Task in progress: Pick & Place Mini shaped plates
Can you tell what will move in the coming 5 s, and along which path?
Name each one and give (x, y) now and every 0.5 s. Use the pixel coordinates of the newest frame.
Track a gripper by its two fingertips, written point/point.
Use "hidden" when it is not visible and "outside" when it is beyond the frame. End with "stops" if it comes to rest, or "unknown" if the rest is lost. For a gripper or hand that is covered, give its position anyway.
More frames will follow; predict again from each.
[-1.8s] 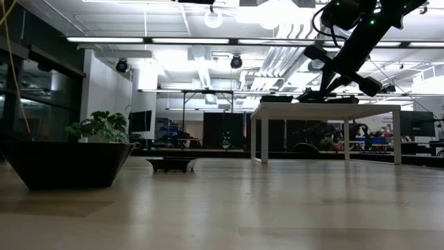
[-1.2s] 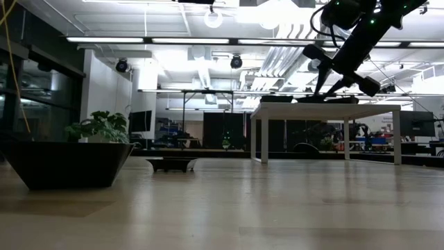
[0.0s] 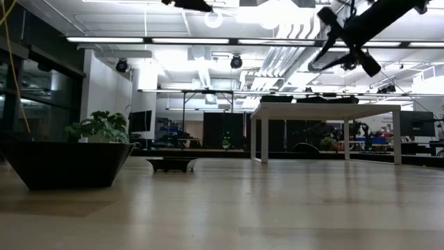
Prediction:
small deep black dish: hidden hidden hidden hidden hidden hidden hidden hidden hidden (125, 149) (148, 129)
robot's left gripper: (207, 10)/(210, 10) (189, 42)/(192, 38) (172, 76)/(179, 67) (110, 93)/(117, 92) (76, 108)/(87, 107) (65, 133)/(80, 132) (66, 141)/(82, 140) (69, 141)/(79, 140) (75, 141)/(75, 141) (101, 138)/(101, 138) (139, 109)/(139, 109)
robot's right gripper: (312, 65)/(318, 72) (319, 22)/(322, 31) (322, 8)/(324, 18) outside/(330, 10) outside/(337, 1) outside outside outside outside outside outside/(337, 12)

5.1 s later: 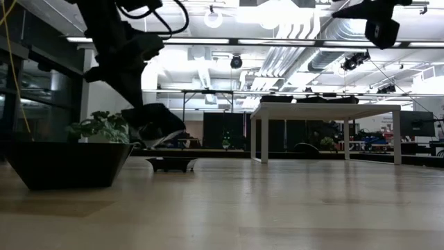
small deep black dish: (153, 124) (203, 63) (227, 12) (238, 1) (240, 1) (240, 1) (239, 2) (240, 3) (241, 3) stops
robot's left gripper: (144, 104)/(144, 104) (186, 59)/(186, 59) outside outside outside outside outside outside outside outside outside
robot's right gripper: (334, 2)/(333, 16) outside/(309, 12) outside/(300, 7) outside outside outside outside/(262, 6) outside/(259, 3) outside/(258, 3) outside/(257, 1) (258, 1)/(258, 1)

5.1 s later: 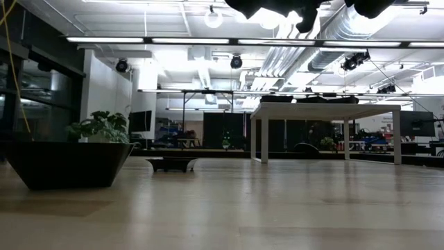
small deep black dish: (245, 3) (249, 5) (259, 8) (270, 28) (268, 54) (268, 69) (269, 77) (271, 85) (275, 87) (275, 88) (276, 93)
robot's left gripper: outside outside outside outside (198, 4)/(200, 7) (197, 18)/(194, 17) (193, 23)/(189, 21) stops
robot's right gripper: (258, 1)/(258, 1) (260, 5)/(260, 5) (271, 11)/(271, 11) (281, 35)/(281, 35) (277, 53)/(277, 53) (275, 73)/(275, 73) (281, 86)/(281, 86) (281, 88)/(281, 88) (286, 89)/(286, 89) (286, 90)/(286, 90) (288, 95)/(288, 95)

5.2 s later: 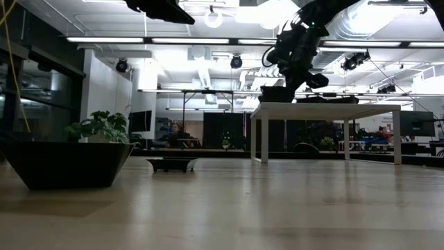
robot's left gripper: (193, 23)/(188, 21) (193, 24)/(188, 22) (189, 30)/(185, 26) (176, 57)/(172, 51) (161, 81)/(163, 74) (144, 110)/(154, 101) (146, 140)/(161, 132) (146, 158)/(163, 151) (157, 154)/(175, 146) (160, 157)/(179, 148) (159, 162)/(178, 154)
robot's right gripper: (288, 96)/(288, 96) (284, 94)/(288, 97) (286, 68)/(291, 72) (289, 31)/(293, 36) (309, 7)/(312, 12) outside outside outside stops

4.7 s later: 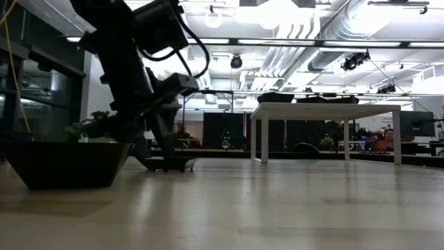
small black footed plate: (172, 165) (174, 164) (177, 164) (179, 164) (194, 158) (231, 125) (266, 68) (276, 18) (276, 6) (275, 3) (274, 1)
robot's left gripper: (160, 162)/(179, 153) (160, 161)/(174, 156) (165, 160)/(171, 158) (174, 154)/(175, 153) (185, 148)/(186, 148) (218, 125)/(218, 125) (259, 62)/(259, 62) (267, 9)/(267, 9) outside stops
robot's right gripper: outside outside outside outside (336, 17)/(337, 24) (323, 19)/(323, 29) (305, 15)/(307, 25) outside/(304, 7) outside outside outside

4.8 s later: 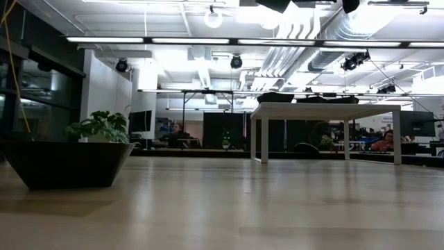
small black footed plate: (274, 1) (274, 1) (273, 1) (274, 2) (274, 4) (284, 9) (300, 31) (308, 56) (312, 76) (312, 90) (311, 92)
robot's left gripper: outside outside outside outside outside outside outside outside outside (230, 11)/(227, 9) (229, 13)/(225, 12)
robot's right gripper: outside outside outside outside outside (292, 6)/(292, 6) (313, 29)/(313, 29) (323, 59)/(323, 59) (323, 73)/(323, 73) (322, 86)/(322, 86) (323, 89)/(323, 89)

